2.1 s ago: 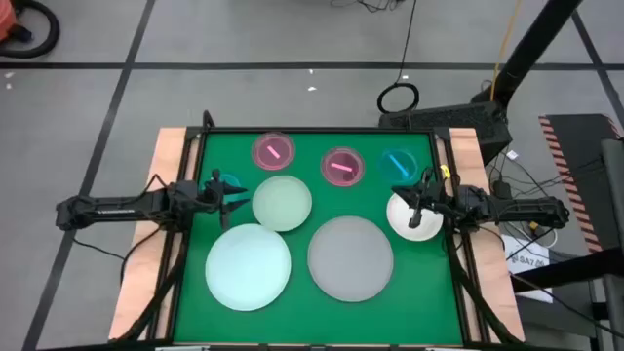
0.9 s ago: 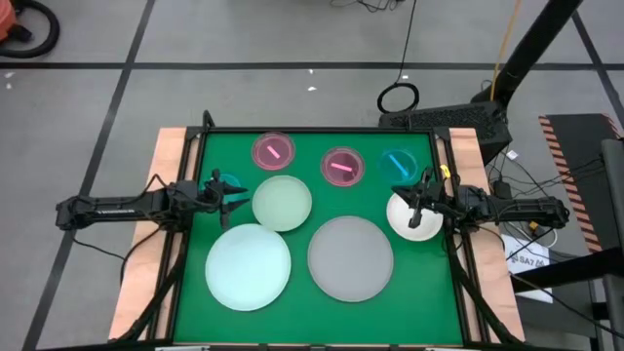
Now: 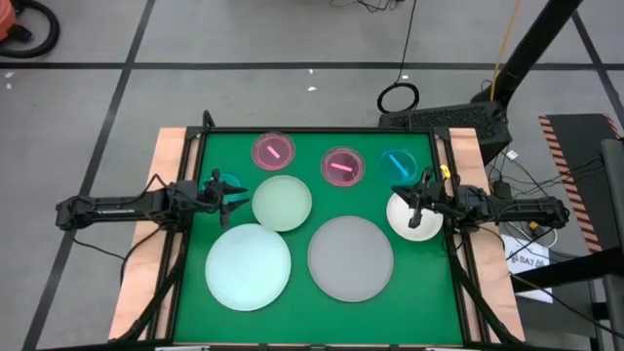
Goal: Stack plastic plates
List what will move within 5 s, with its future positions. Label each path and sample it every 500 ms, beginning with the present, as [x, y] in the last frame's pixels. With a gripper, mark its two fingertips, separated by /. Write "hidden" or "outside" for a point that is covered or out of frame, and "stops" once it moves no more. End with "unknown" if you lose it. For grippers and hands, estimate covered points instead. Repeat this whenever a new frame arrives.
robot's left gripper: [249, 191]/[250, 200] [249, 185]/[251, 195] [222, 160]/[222, 169] [221, 157]/[222, 166] [229, 147]/[232, 157] [250, 158]/[254, 167] [250, 157]/[253, 167] [249, 163]/[252, 173] stops
robot's right gripper: [391, 190]/[391, 190] [393, 186]/[393, 186] [390, 183]/[390, 183] [378, 187]/[378, 187] [373, 184]/[373, 184] [343, 199]/[343, 199] [315, 216]/[315, 215] [295, 244]/[295, 244] [285, 240]/[285, 240] [280, 244]/[283, 242] [283, 245]/[290, 239]

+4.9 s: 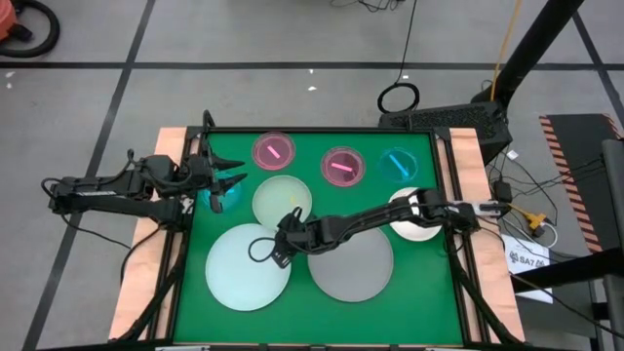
large light blue plate: [248, 267] [247, 268] [247, 272] [248, 281] [261, 286] [292, 288] [326, 271] [352, 251] [354, 253] [352, 257] [351, 257]
robot's left gripper: [245, 163]/[247, 174] [245, 163]/[248, 174] [245, 163]/[248, 175] [245, 163]/[248, 175] [245, 163]/[247, 174] [245, 163]/[247, 174] [246, 166]/[248, 176] [250, 167]/[252, 178] [258, 164]/[262, 175] [258, 164]/[262, 174] [274, 175]/[278, 183]
robot's right gripper: [282, 244]/[289, 237] [279, 249]/[285, 242] [277, 246]/[278, 245] [275, 246]/[275, 246] [276, 244]/[276, 244] [310, 246]/[310, 246] [331, 225]/[331, 225] [361, 207]/[361, 207] [364, 208]/[365, 207] [363, 207]/[364, 204] [350, 207]/[350, 202]

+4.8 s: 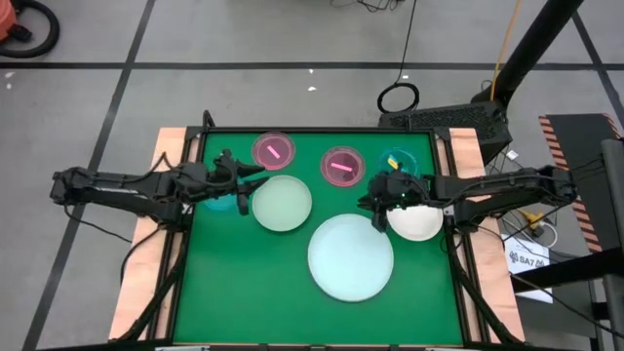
robot's left gripper: [267, 169]/[270, 178] [280, 178]/[284, 186] [280, 169]/[284, 177] [276, 163]/[282, 170] [271, 170]/[277, 177] [261, 177]/[267, 184] [262, 186]/[265, 194] [262, 177]/[265, 186] [260, 177]/[266, 187] [263, 184]/[268, 194] [266, 188]/[267, 190]
robot's right gripper: [355, 205]/[356, 201] [364, 201]/[364, 196] [376, 202]/[375, 197] [383, 189]/[384, 183] [387, 190]/[388, 185] [386, 183]/[387, 178] stops

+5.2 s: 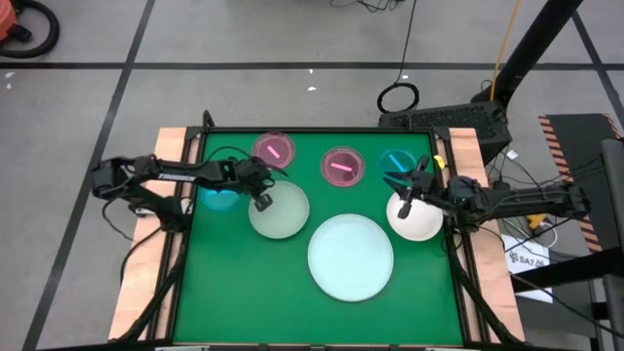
pale green plate: [279, 210] [283, 201] [292, 194] [299, 187] [303, 182] [306, 183] [321, 207] [346, 242] [351, 254] stops
robot's left gripper: [266, 187]/[267, 187] [268, 177]/[268, 177] [278, 170]/[279, 170] [281, 162]/[281, 162] [282, 159]/[282, 160] [286, 162]/[288, 166] [273, 148]/[280, 160] [265, 142]/[272, 154] stops
robot's right gripper: [382, 177]/[384, 173] [362, 177]/[364, 173] [332, 180]/[335, 173] [322, 177]/[327, 171] [321, 173]/[326, 168] [326, 170]/[326, 170] [334, 184]/[334, 184] [358, 223]/[358, 223] [354, 230]/[355, 229] [353, 228]/[355, 222] [353, 224]/[356, 218]

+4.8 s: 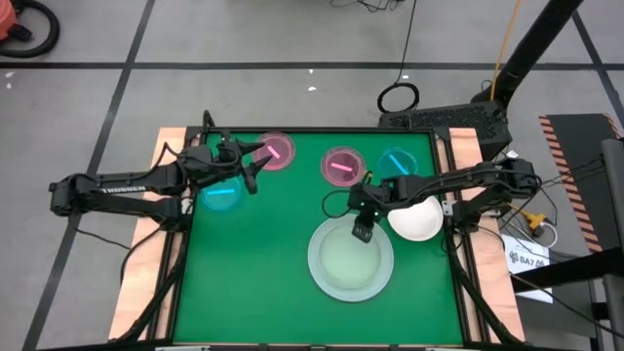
small white plate: [414, 214] [414, 214] [414, 214] [414, 214] [414, 214] [414, 214] [413, 214] [410, 206] [401, 202] [391, 199] [357, 211]
translucent blue dish: [398, 165] [398, 165] [398, 165] [398, 165] [398, 165] [398, 165] [398, 165] [393, 154] stops
robot's left gripper: [265, 144]/[272, 156] [265, 140]/[272, 153] [253, 128]/[263, 140] stops
robot's right gripper: [353, 227]/[356, 220] [352, 211]/[356, 205] [351, 192]/[356, 186] [376, 198]/[382, 193] [387, 212]/[394, 208] [385, 213]/[392, 211] [381, 212]/[388, 210] [382, 211]/[383, 211] [384, 213]/[385, 212] [372, 209]/[372, 209] [341, 232]/[341, 232]

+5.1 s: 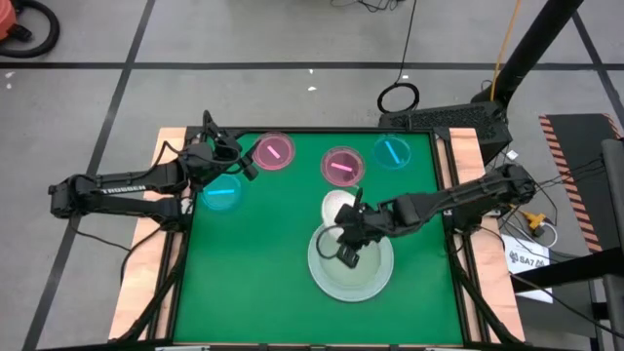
small white plate: [347, 217] [342, 238] [346, 249] [348, 263] [348, 254] stops
robot's left gripper: [251, 128]/[261, 140] [251, 127]/[261, 138] [251, 127]/[261, 138] [251, 127]/[261, 138] [251, 127]/[261, 138] [251, 127]/[261, 138] [251, 127]/[261, 138] [251, 127]/[261, 139] [254, 129]/[263, 141] [262, 149]/[269, 160] [272, 169]/[276, 181]
robot's right gripper: [337, 240]/[337, 240] [336, 263]/[336, 263] [349, 281]/[349, 280] [363, 292]/[363, 292] [362, 282]/[362, 282] [364, 280]/[364, 279] [365, 282]/[363, 276] [364, 255]/[364, 247] [365, 222]/[367, 216] [363, 196]/[365, 190] [369, 171]/[372, 165]

